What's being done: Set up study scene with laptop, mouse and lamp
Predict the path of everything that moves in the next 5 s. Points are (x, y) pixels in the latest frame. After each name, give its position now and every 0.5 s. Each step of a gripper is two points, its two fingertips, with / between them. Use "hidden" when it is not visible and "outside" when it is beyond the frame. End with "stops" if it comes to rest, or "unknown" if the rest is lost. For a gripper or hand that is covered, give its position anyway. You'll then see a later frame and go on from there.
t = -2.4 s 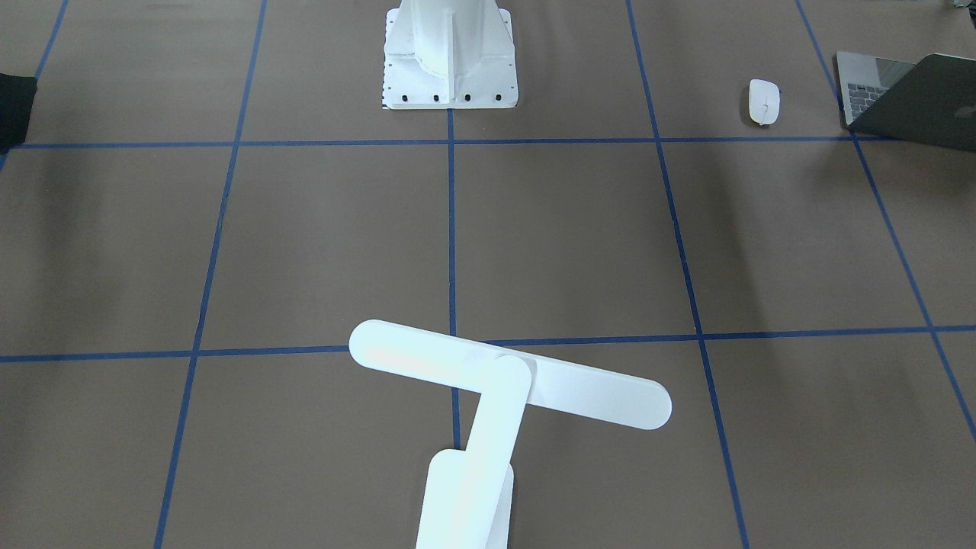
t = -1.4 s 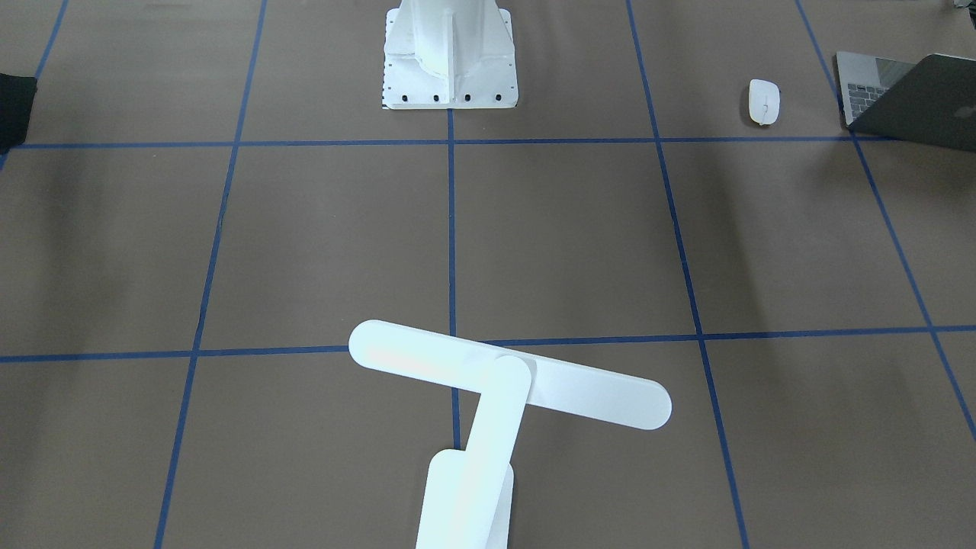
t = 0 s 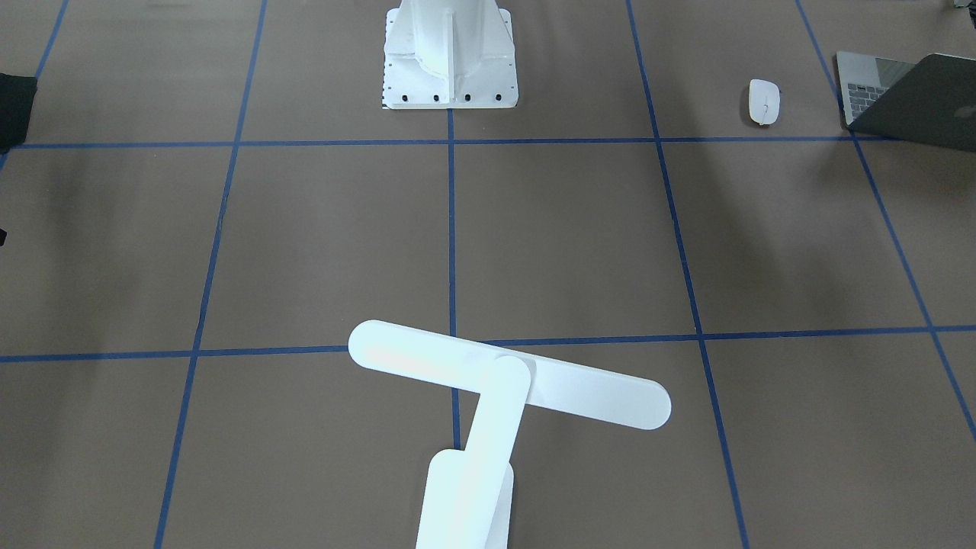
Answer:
grey laptop: (933, 101) (933, 101) (933, 101) (933, 101) (938, 103) (943, 105) (945, 128) (944, 183) (943, 238) (788, 237) (607, 227)
robot's left gripper: outside outside outside outside outside outside outside outside outside (820, 240)/(820, 243) (611, 189)/(611, 192)
robot's right gripper: outside outside outside outside outside (4, 243)/outside (12, 245)/outside stops

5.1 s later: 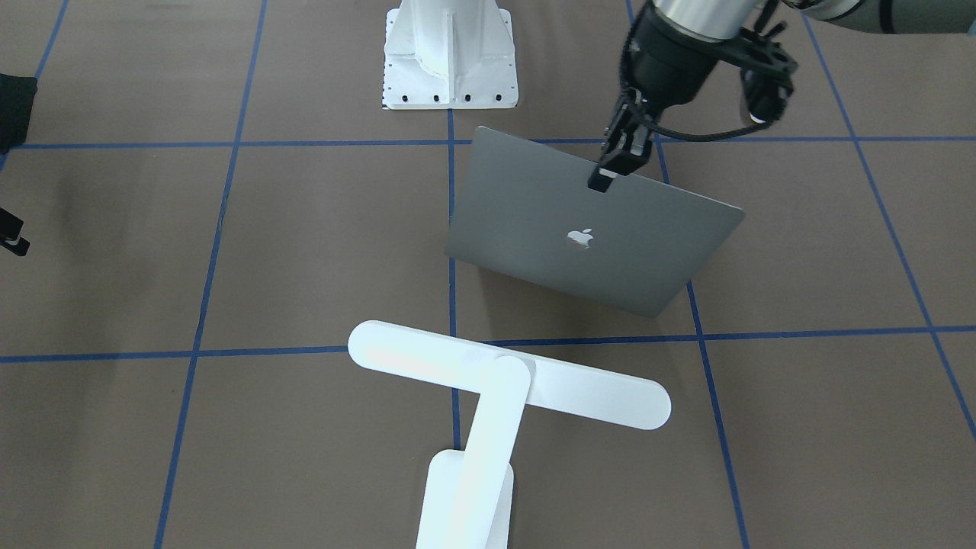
grey laptop: (587, 226) (495, 265) (467, 306) (469, 332) (472, 342) (470, 346) stops
robot's left gripper: (595, 185)/(594, 188) (491, 223)/(490, 226) (449, 288)/(448, 291) (461, 320)/(461, 324) (468, 336)/(468, 339) (475, 342)/(475, 346) (475, 330)/(475, 356) (498, 276)/(499, 332) (589, 213)/(577, 257) (642, 193)/(610, 226) (648, 210)/(615, 241)
robot's right gripper: (15, 250)/outside (15, 252)/outside (14, 252)/outside (14, 253)/outside (14, 252)/outside (13, 253)/outside (13, 254)/outside (14, 255)/outside (16, 253)/outside (12, 218)/outside (7, 161)/outside

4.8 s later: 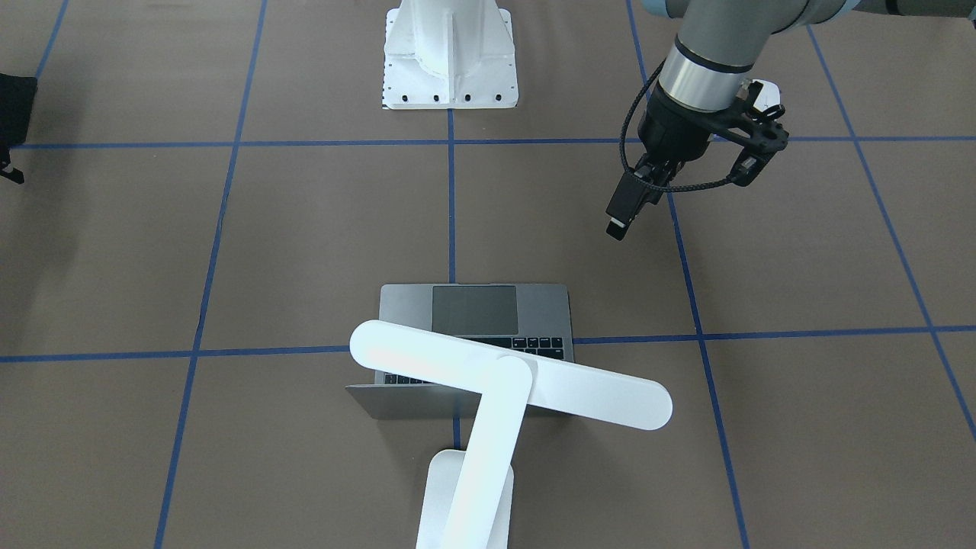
robot's left gripper: (649, 202)/(616, 234) (644, 210)/(610, 241) (629, 204)/(593, 232) (624, 202)/(587, 229) (624, 202)/(587, 230) (624, 203)/(588, 230) (627, 205)/(590, 232) (624, 205)/(588, 232) (622, 205)/(586, 231) stops
robot's right gripper: (14, 182)/outside (5, 149)/outside (22, 138)/outside (16, 155)/outside outside outside outside outside outside outside outside

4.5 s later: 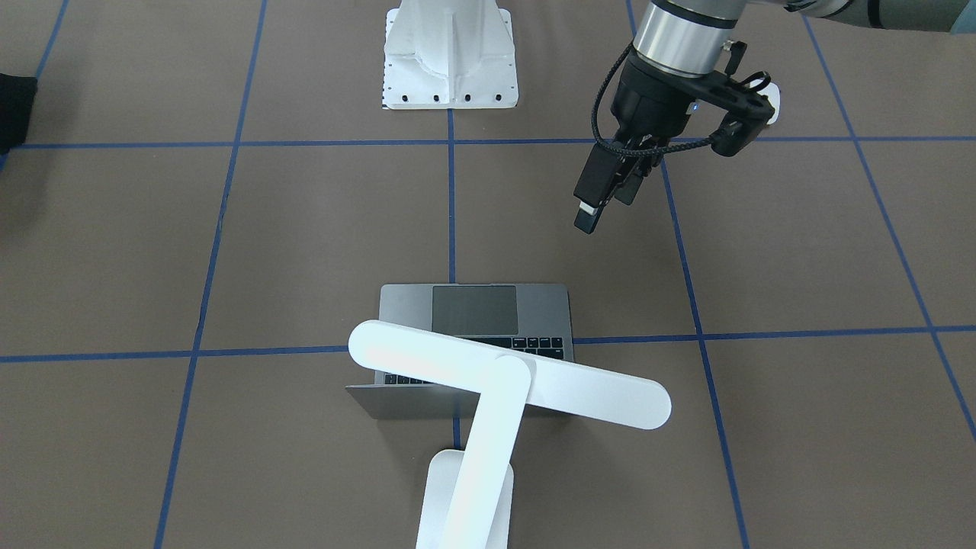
black mouse pad: (3, 113) (3, 113) (3, 113) (3, 114) (5, 113) (13, 134) (21, 155) (29, 176) (90, 216) (154, 253) (219, 278)
robot's right gripper: outside outside outside (3, 101)/outside (5, 114)/(5, 117) (10, 110)/(10, 111) (18, 120)/(18, 120) (28, 162)/(27, 162) (78, 211)/(78, 212) (158, 252)/(158, 252) (218, 286)/(218, 286)

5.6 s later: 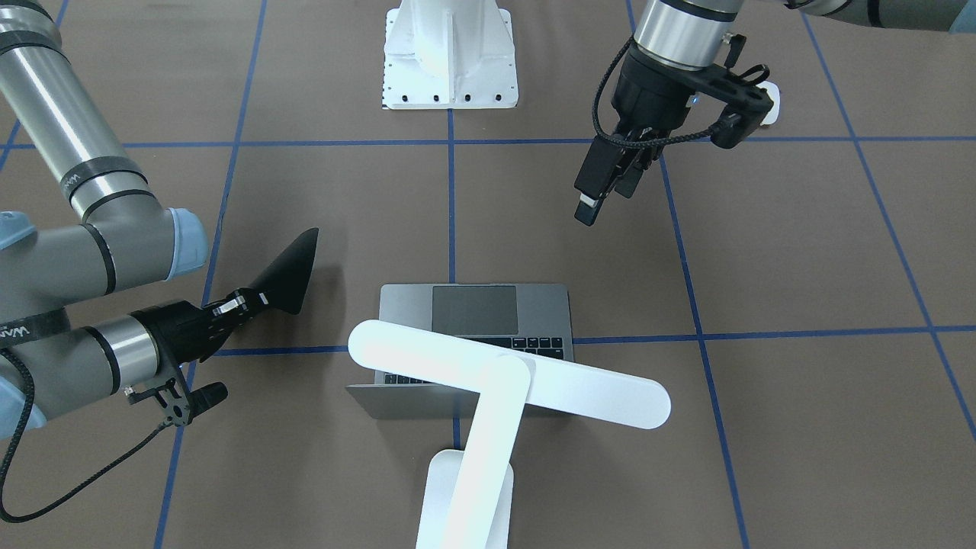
black mouse pad: (279, 282) (289, 294) (299, 305) (307, 314) stops
robot's left gripper: (622, 197)/(585, 221) (623, 195)/(586, 220) (623, 193)/(586, 217) (623, 193)/(586, 218) (626, 196)/(589, 221) (651, 204)/(609, 226) (715, 177)/(661, 186) (790, 137)/(732, 135) (784, 141)/(731, 136) (767, 126)/(718, 120) (778, 121)/(731, 113)
robot's right gripper: (269, 302)/(268, 302) (295, 304)/(285, 311) (307, 313)/(277, 334) (251, 336)/(222, 355) (163, 331)/(125, 341) (43, 312)/outside outside outside stops

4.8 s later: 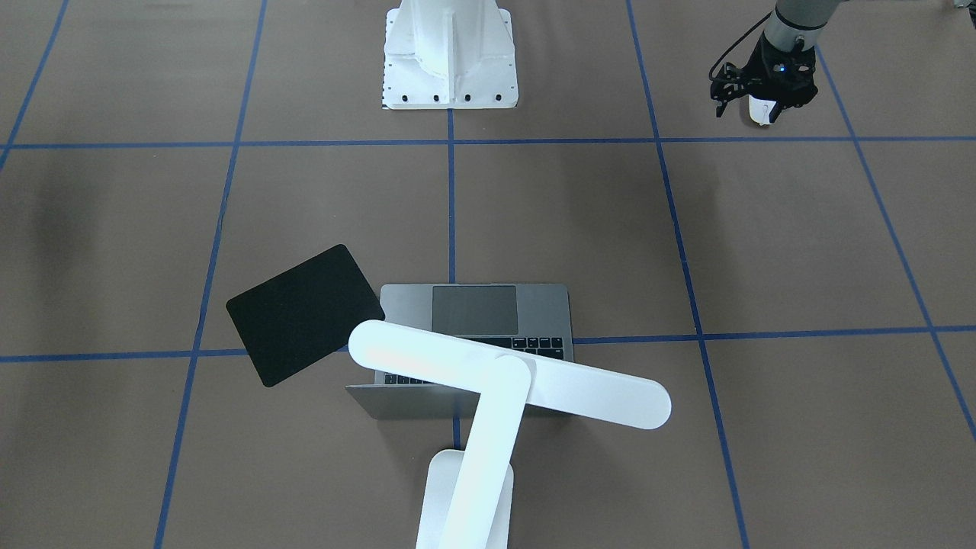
white computer mouse: (764, 102) (764, 102) (764, 102) (764, 102) (764, 102) (763, 102) (760, 101) (757, 101) (718, 109) (662, 122) (616, 133)
robot's left gripper: (771, 121)/(722, 115) (786, 123)/(739, 115) (780, 117)/(736, 108) (788, 107)/(744, 98) (779, 111)/(736, 101) (777, 112)/(735, 102) (775, 111)/(739, 103) (771, 108)/(744, 101) (738, 105)/(712, 96) (689, 116)/(663, 107) (616, 141)/(589, 132)

